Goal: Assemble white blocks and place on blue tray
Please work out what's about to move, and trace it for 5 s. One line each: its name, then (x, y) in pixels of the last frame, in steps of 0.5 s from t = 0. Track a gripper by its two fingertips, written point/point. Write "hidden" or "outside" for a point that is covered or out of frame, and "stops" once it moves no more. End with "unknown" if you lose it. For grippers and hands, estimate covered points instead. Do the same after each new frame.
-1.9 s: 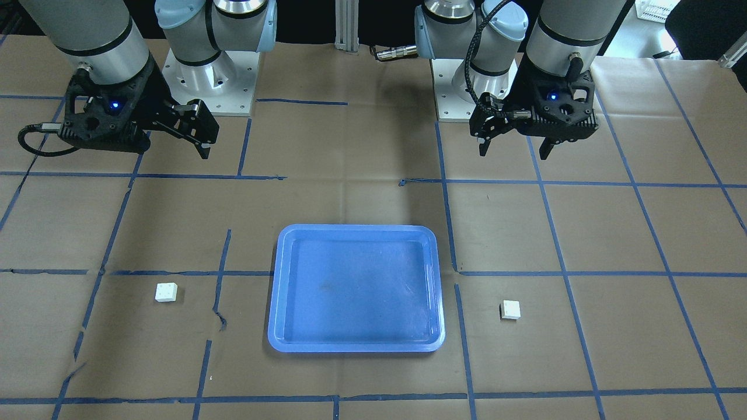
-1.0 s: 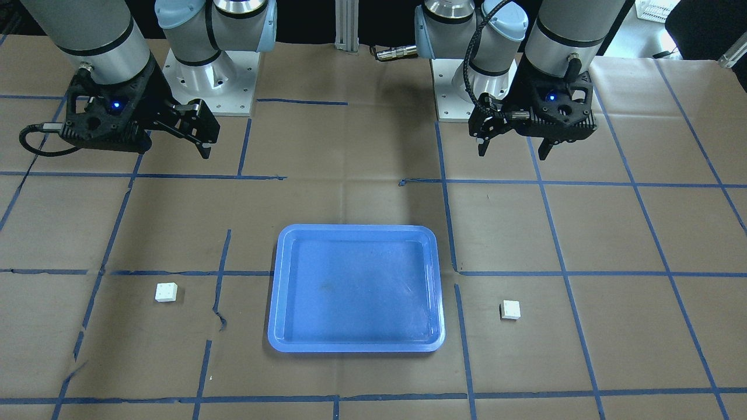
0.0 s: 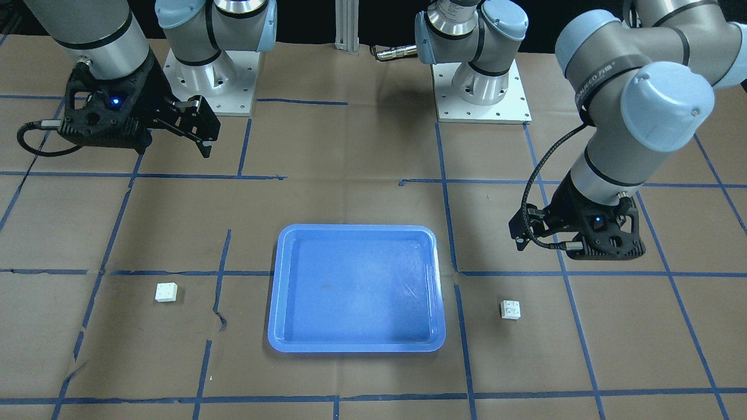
small white block: (510, 309) (510, 309) (510, 309) (510, 309) hidden hidden hidden (398, 274) (387, 275) (371, 276) (365, 276)
robot's left gripper: (571, 245)/(519, 245) (556, 311)/(509, 310) (537, 315)/(494, 311) (526, 315)/(491, 311) (517, 318)/(501, 317) (510, 310)/(493, 307) (442, 290)/(426, 283) (406, 283)/(396, 270) (384, 291)/(382, 276) (367, 289)/(368, 274) (360, 285)/(361, 269)
robot's right gripper: (207, 155)/(147, 152) (205, 148)/(144, 161) (188, 158)/(135, 192) (133, 192)/(103, 244) (96, 230)/(77, 286) (122, 248)/(108, 300) (143, 273)/(129, 319) (161, 279)/(151, 321) (170, 275)/(163, 315) (171, 272)/(164, 311) (169, 283)/(163, 306)

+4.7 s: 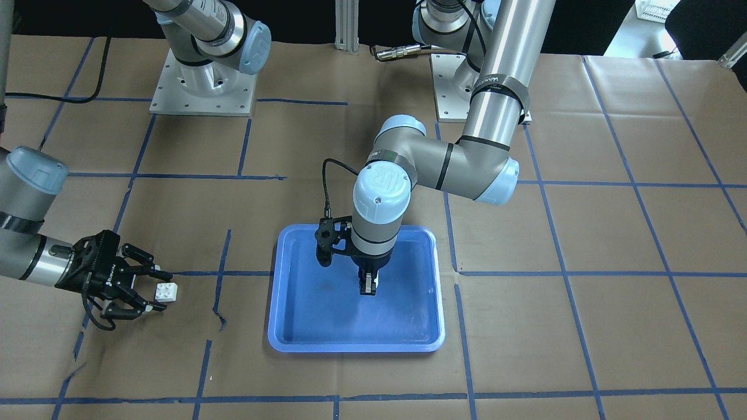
small white block: (166, 293) (165, 290) (164, 288) (162, 285) (215, 288) (274, 291) (329, 293) (335, 288) (341, 283) (347, 279) (352, 276)
robot's left gripper: (364, 287)/(365, 272) (360, 287)/(361, 266) (361, 289)/(362, 248) (393, 242)/(384, 201) (436, 187)/(402, 156) (477, 169)/(425, 153) (522, 150)/(465, 149) (531, 135)/(476, 136) stops
robot's right gripper: (169, 275)/(162, 310) (168, 286)/(164, 303) (161, 289)/(157, 304) (164, 276)/(159, 293) (229, 267)/(226, 285) (295, 273)/(292, 290) (331, 286)/(328, 302) (340, 278)/(337, 293) (346, 274)/(344, 290) (351, 272)/(349, 287) (353, 270)/(351, 284)

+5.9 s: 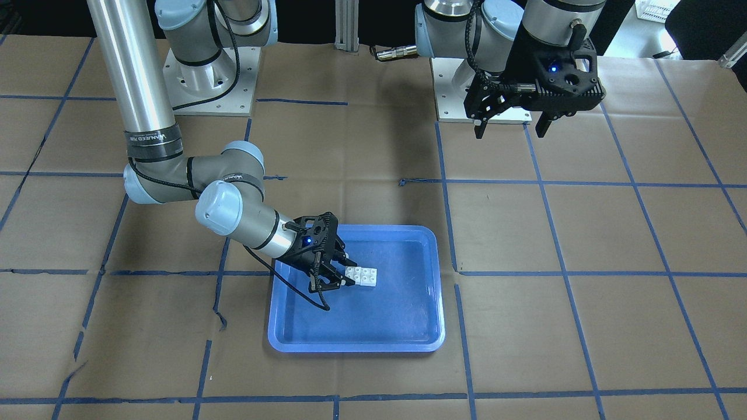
robot's right gripper: (354, 268)/(352, 283) (355, 268)/(353, 283) (355, 268)/(353, 283) (355, 268)/(353, 283) (355, 268)/(353, 283) (355, 267)/(353, 284) (355, 265)/(352, 287) (345, 261)/(333, 303) (300, 248)/(274, 293) (240, 221)/(191, 253) (201, 176)/(141, 180)

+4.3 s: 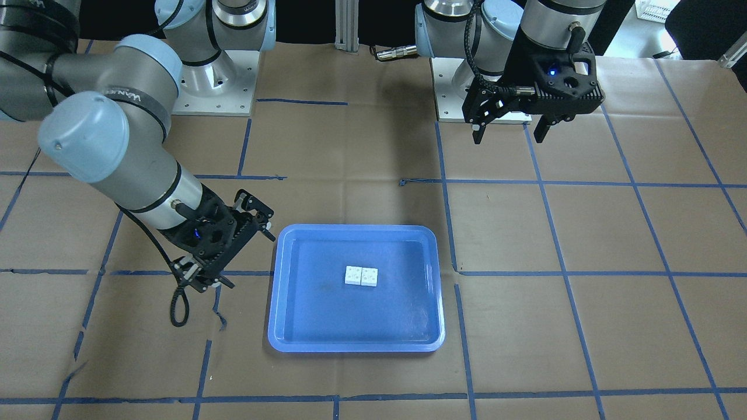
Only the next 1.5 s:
robot's right gripper: (261, 235)/(219, 274) (206, 190)/(147, 203) (210, 159)/(150, 155) (212, 158)/(152, 153)

